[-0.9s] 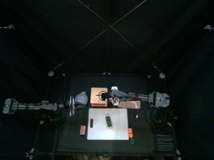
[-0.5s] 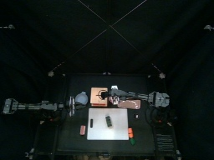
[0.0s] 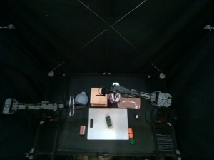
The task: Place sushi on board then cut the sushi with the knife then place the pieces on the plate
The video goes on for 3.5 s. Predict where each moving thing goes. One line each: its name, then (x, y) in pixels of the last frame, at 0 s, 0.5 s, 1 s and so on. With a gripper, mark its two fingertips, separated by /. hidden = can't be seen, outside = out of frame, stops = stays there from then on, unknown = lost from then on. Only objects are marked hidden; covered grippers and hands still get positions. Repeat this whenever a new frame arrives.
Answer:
red plastic knife: (112, 98) (114, 98) (116, 98) (118, 101) (117, 106) (114, 112) (112, 114) (111, 114)
left gripper: (86, 105)/(86, 107) (86, 105)/(86, 107) (86, 105)/(86, 106) (88, 106)/(88, 109) (93, 109)/(92, 113) (98, 111)/(97, 116) (101, 112)/(100, 118) (104, 112)/(103, 118)
right gripper: (113, 96)/(113, 98) (114, 96)/(114, 98) (119, 96)/(119, 98) (122, 100)/(122, 102) (122, 105)/(122, 107) (119, 111)/(119, 113) (118, 113)/(118, 115) (117, 113)/(117, 115)

